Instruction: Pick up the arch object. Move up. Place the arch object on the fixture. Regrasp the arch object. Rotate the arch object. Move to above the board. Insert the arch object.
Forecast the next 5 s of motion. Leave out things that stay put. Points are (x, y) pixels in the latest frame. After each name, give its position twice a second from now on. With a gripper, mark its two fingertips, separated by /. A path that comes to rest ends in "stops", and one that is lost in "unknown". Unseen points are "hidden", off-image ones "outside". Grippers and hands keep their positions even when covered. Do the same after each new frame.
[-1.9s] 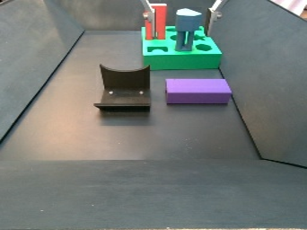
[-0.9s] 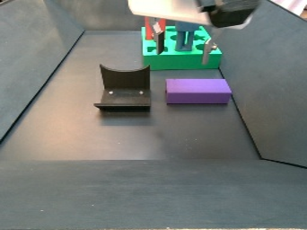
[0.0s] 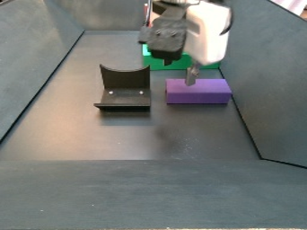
purple arch block: (198, 91) (198, 91) (198, 91) (198, 91) (199, 90) (200, 89) (202, 87) (204, 73) (208, 53) (215, 29) (204, 20)
gripper: (168, 66)/(187, 84) (173, 74)/(181, 93) (175, 77)/(176, 96) (176, 84)/(177, 104) (177, 90)/(178, 98) (179, 89)/(179, 97) (179, 88)/(180, 96) (180, 73)/(181, 81) (181, 56)/(182, 64) (185, 32)/(186, 38) (177, 24)/(182, 31)

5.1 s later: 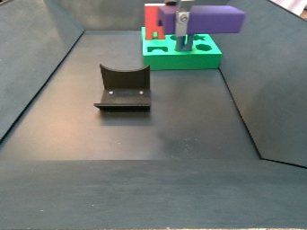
purple arch block: (201, 20) (175, 21) (153, 19) (131, 16) (121, 15) (122, 21) (124, 38) (126, 56) (125, 71) stops
gripper: (173, 25)/(178, 32) (149, 29)/(160, 35) (127, 32)/(141, 37) (109, 30)/(128, 35) (111, 29)/(131, 31) (112, 30)/(132, 29) (117, 54)/(134, 53) (118, 81)/(134, 80) (116, 93)/(131, 93) (105, 86)/(139, 86) (99, 63)/(138, 62)

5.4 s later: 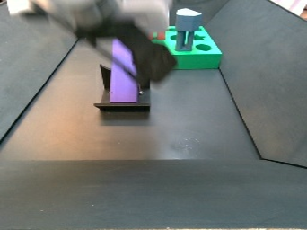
purple arch block: (125, 71) (125, 71) (125, 71) (125, 71) (125, 71) (125, 71) (125, 71) (125, 71) (125, 71) (125, 71) (130, 64)
gripper: (96, 43)/(136, 42) outside outside outside outside outside outside (101, 6)/(142, 2) (106, 35)/(142, 33) (108, 58)/(142, 56) (123, 52)/(139, 50)

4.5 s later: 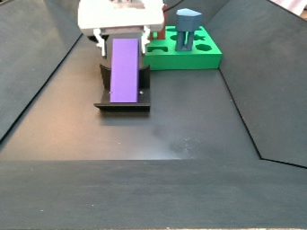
purple arch block: (125, 71) (130, 64) (150, 42) (176, 25) (205, 14) (194, 19) (188, 22) (192, 22) (196, 22) stops
gripper: (108, 58)/(142, 56) (123, 52)/(139, 50) (138, 30)/(156, 29) (159, 1)/(179, 1) outside outside outside outside outside/(205, 0) outside/(204, 0) outside/(200, 1)

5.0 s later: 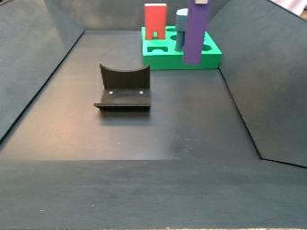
purple arch block: (197, 22) (196, 21) (197, 21) (198, 20) (198, 20) (197, 34) (193, 59) (192, 65) stops
gripper: outside/(200, 1) outside/(197, 0) outside outside outside (207, 17)/(188, 18) (201, 48)/(184, 48) (199, 53)/(183, 54) (199, 54)/(183, 54) (210, 46)/(172, 45) (217, 21)/(176, 19)

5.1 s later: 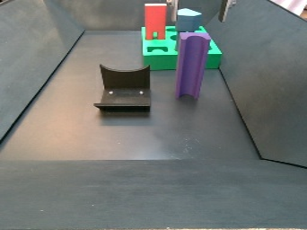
gripper: (217, 20)/(177, 20) (215, 19)/(179, 23) (209, 17)/(185, 26) (203, 16)/(191, 28) (197, 15)/(199, 29) (190, 15)/(207, 29) (184, 15)/(213, 28) (180, 17)/(218, 26) (177, 19)/(219, 24) (177, 21)/(219, 22) (176, 41)/(215, 41)

